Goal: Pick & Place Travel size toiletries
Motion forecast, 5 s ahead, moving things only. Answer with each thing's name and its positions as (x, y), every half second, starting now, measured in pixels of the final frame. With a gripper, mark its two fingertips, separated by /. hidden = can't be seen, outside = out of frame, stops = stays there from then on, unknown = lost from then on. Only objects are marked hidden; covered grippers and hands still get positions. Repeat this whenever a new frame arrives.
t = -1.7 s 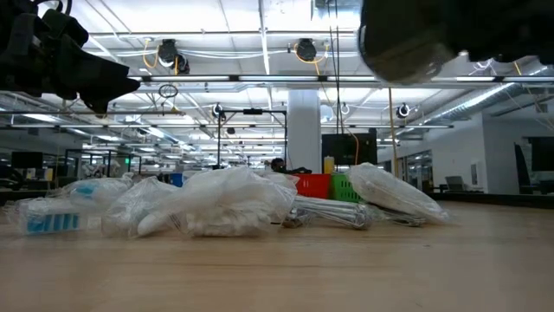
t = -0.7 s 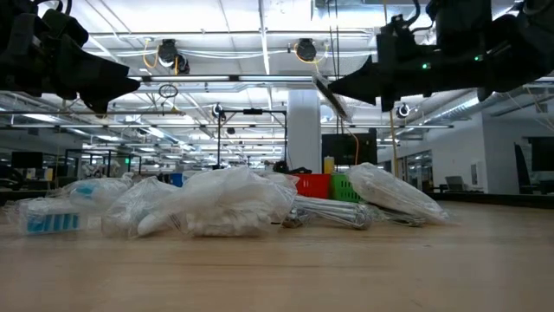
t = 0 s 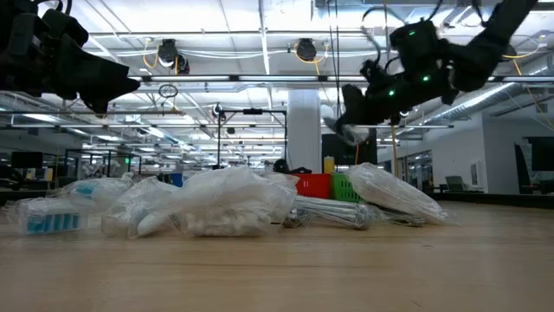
bag of white floss picks: (396, 194) (396, 194) (396, 194) (396, 194) (396, 194) (396, 194) (397, 198) (404, 202) (410, 205) (409, 201) (400, 160)
robot's right gripper: (343, 120)/(343, 120) (349, 157)/(349, 157) (346, 158)/(348, 158) (327, 134)/(335, 139) (317, 82)/(312, 97) (354, 63)/(337, 86) (398, 151)/(374, 157) (398, 186)/(383, 180) (405, 200)/(393, 195) (403, 200)/(395, 196) (400, 147)/(399, 147)

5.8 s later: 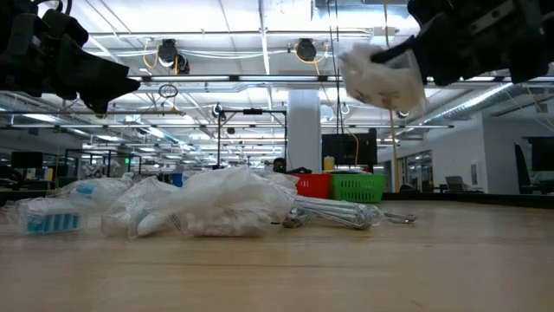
bag of white floss picks: (383, 79) (332, 85) (311, 114) (302, 154) (302, 164) (303, 165) (303, 165) (303, 165) (301, 166) hidden hidden
robot's right gripper: (371, 57)/(371, 57) (323, 63)/(323, 63) (292, 91)/(292, 91) (295, 143)/(295, 143) (299, 152)/(299, 152) (299, 153)/(300, 153) (298, 153)/(301, 155) (297, 152)/(302, 155) (293, 148)/(299, 151) (292, 146)/(299, 150) (287, 139)/(295, 145)

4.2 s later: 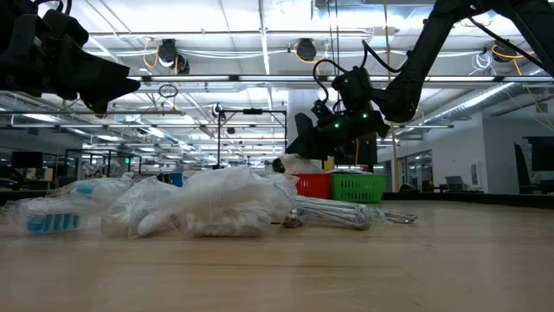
robot's left gripper: (141, 85)/(131, 74) (141, 85)/(131, 74) (141, 85)/(131, 74) (141, 85)/(131, 74) (141, 85)/(131, 74) (141, 85)/(131, 74) (141, 85)/(131, 74) (141, 85)/(131, 74) (141, 85)/(131, 74) (142, 60)/(132, 44) (146, 69)/(139, 50)
robot's right gripper: (293, 147)/(300, 151) (291, 145)/(299, 151) (285, 136)/(294, 142) (286, 94)/(288, 102) (372, 43)/(371, 45) (425, 37)/(425, 37) (432, 56)/(432, 56) (434, 86)/(433, 86) stops

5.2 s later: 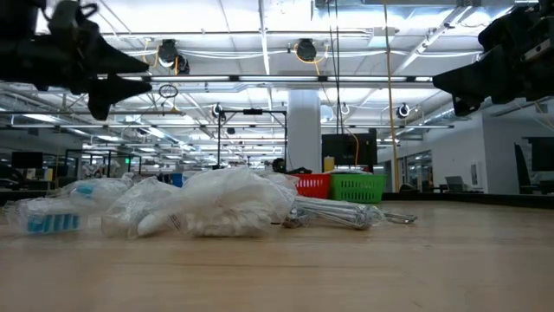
bag of white floss picks: (264, 190) (264, 190) (263, 191) (262, 192) (262, 192) (257, 164) (283, 87) (296, 95) (295, 142) (296, 154) (297, 167)
robot's left gripper: (155, 88)/(153, 71) (229, 83)/(229, 69) (261, 150)/(270, 148) (248, 184)/(262, 187) (250, 195)/(261, 198) (261, 161)/(264, 161) (297, 62)/(299, 62) (298, 82)/(302, 81) (290, 154)/(294, 153) (295, 156)/(299, 156) (296, 157)/(305, 156)

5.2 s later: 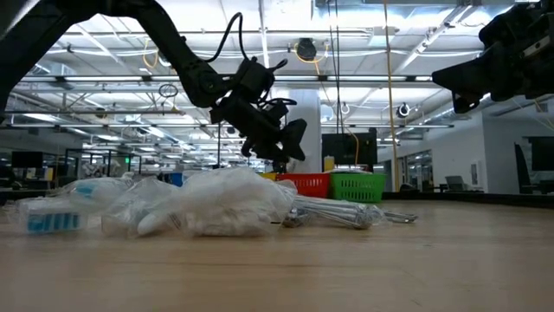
bag of white floss picks: (229, 203) (229, 203) (229, 203) (229, 203) (235, 206) (241, 210) (242, 198) (262, 140) (297, 49) (285, 76) (290, 124)
bagged metal grooming tools: (334, 212) (334, 212) (334, 212) (334, 212) (341, 212) (347, 212) stops
robot's left gripper: (292, 161)/(305, 159) (288, 123)/(303, 118) (276, 90)/(280, 68) (269, 96)/(262, 71) (246, 196)/(245, 196) (246, 207)/(245, 207) (242, 209)/(241, 207) (270, 126)/(270, 124) (301, 32)/(302, 32) (279, 66)/(281, 65) (291, 123)/(292, 122)

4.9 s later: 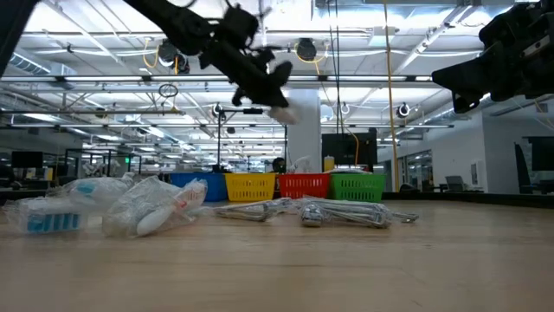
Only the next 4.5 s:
bag of white floss picks: (285, 113) (304, 161) (301, 167) stops
robot's left gripper: (286, 108)/(288, 108) (302, 158)/(305, 157) (299, 162)/(301, 161) (297, 159)/(309, 156) (291, 111)/(305, 103) (272, 39)/(279, 25) (231, 49)/(232, 32) (177, 38)/(169, 18) (161, 67)/(153, 50) (161, 69)/(154, 50)
robot's right gripper: (433, 83)/(432, 83) (433, 83)/(432, 83) (433, 83)/(432, 83) (433, 83)/(432, 83) (433, 83)/(432, 83) (433, 83)/(432, 83) (433, 83)/(432, 83) (433, 83)/(432, 83) (431, 52)/(431, 53) (435, 26)/(435, 26)

